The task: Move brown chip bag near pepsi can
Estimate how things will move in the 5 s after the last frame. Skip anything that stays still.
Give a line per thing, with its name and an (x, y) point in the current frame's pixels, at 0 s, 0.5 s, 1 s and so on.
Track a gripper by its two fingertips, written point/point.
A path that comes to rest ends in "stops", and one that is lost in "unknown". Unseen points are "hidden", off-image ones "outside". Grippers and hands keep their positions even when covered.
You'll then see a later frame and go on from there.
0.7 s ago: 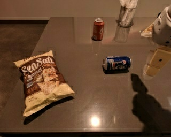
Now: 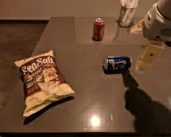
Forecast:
brown chip bag: (43, 82) (43, 82) (43, 82) (43, 82) (43, 82) (43, 82) (43, 82) (46, 77) (53, 69) (64, 62) (75, 55)
robot gripper: (132, 32)/(139, 73) (104, 31)/(118, 69) (77, 30)/(97, 66) (46, 39)/(75, 69) (28, 49)/(62, 73) (20, 60)/(56, 75) (25, 66)/(54, 74) (33, 64)/(54, 70) (46, 57)/(61, 63) (60, 50)/(70, 55) (73, 44)/(82, 49)

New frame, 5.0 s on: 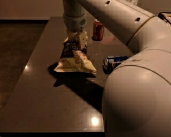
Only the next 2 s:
brown chip bag: (75, 55) (80, 55) (84, 56) (85, 54) (81, 55)
robot gripper: (73, 44)/(82, 49) (79, 44)/(87, 50) (85, 44)/(92, 51) (84, 40)/(95, 50) (77, 31)/(99, 52)

